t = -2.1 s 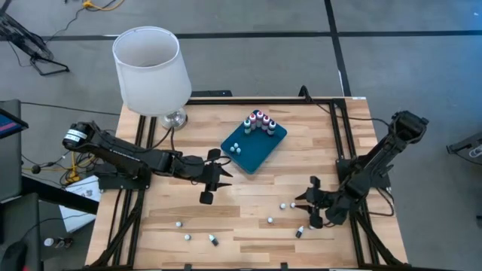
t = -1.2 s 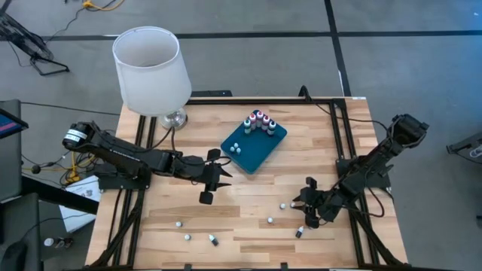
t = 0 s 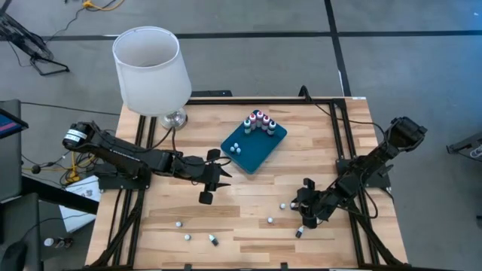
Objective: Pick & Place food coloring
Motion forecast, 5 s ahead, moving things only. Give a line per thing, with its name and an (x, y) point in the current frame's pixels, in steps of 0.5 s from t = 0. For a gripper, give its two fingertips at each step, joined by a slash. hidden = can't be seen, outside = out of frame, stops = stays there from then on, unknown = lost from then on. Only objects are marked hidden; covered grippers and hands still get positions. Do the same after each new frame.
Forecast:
small white bottle cap: (293, 205) (293, 205) (293, 205) (293, 205) (293, 205) (293, 205) (293, 203) (280, 185) (267, 160) (257, 143) (248, 142)
robot's right gripper: (292, 209)/(292, 203) (292, 209)/(292, 203) (292, 209)/(292, 203) (292, 208)/(293, 203) (292, 208)/(292, 203) (292, 207)/(292, 204) (292, 204)/(292, 201) (279, 187)/(279, 185) (266, 161)/(266, 158) (255, 140)/(255, 137) (246, 142)/(246, 140)

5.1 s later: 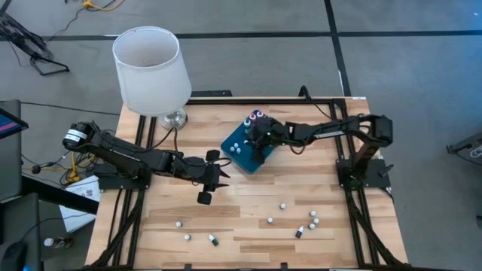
robot's left gripper: (230, 178)/(229, 184) (230, 178)/(229, 184) (230, 178)/(229, 184) (230, 178)/(229, 184) (230, 178)/(229, 184) (229, 178)/(228, 184) (229, 178)/(228, 185) (227, 184)/(225, 190) (200, 204)/(200, 210) (184, 220)/(184, 227) (180, 219)/(179, 225)
robot's right gripper: (245, 143)/(246, 141) (242, 142)/(242, 140) (241, 146)/(242, 144) (241, 145)/(241, 143) (240, 146)/(242, 142) (249, 144)/(250, 139) (279, 174)/(278, 168) (299, 194)/(299, 188) (300, 198)/(301, 192) (298, 195)/(298, 189) (298, 195)/(298, 189)

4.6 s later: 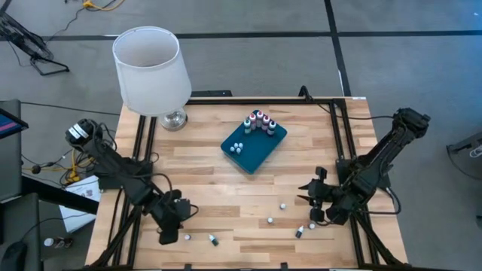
robot's left gripper: (183, 220)/(183, 227) (180, 219)/(179, 225) (179, 220)/(178, 227) (180, 219)/(180, 226) (179, 220)/(179, 226) (180, 220)/(179, 227) (179, 222)/(178, 228) (179, 223)/(178, 227) (181, 221)/(181, 224) (191, 203)/(191, 206) (220, 176)/(220, 179)

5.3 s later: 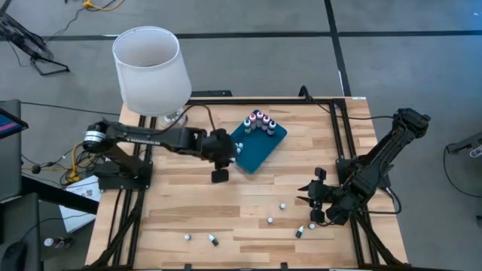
small white bottle cap: (233, 160) (244, 154) (245, 152) hidden hidden hidden hidden hidden hidden hidden hidden
robot's left gripper: (232, 158)/(232, 162) (244, 152)/(244, 155) (244, 149)/(244, 152) (243, 153)/(243, 156) (244, 154)/(243, 156) stops

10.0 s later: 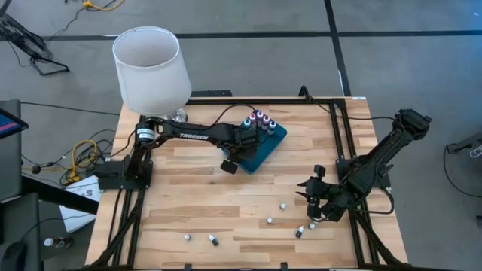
robot's left gripper: (241, 153)/(239, 158) (241, 154)/(239, 158) (241, 155)/(240, 156) (241, 154)/(239, 157) (241, 154)/(239, 157) (241, 153)/(240, 156) (238, 150)/(237, 153) (226, 156)/(225, 160) (214, 168)/(213, 170) (210, 168)/(209, 171) (210, 169)/(209, 171)
robot's right gripper: (297, 192)/(297, 186) (297, 192)/(297, 186) (297, 192)/(297, 186) (297, 192)/(297, 186) (297, 192)/(297, 186) (297, 192)/(298, 186) (297, 192)/(298, 186) (298, 195)/(299, 189) (292, 198)/(293, 192) (285, 203)/(285, 197) (284, 204)/(282, 198)

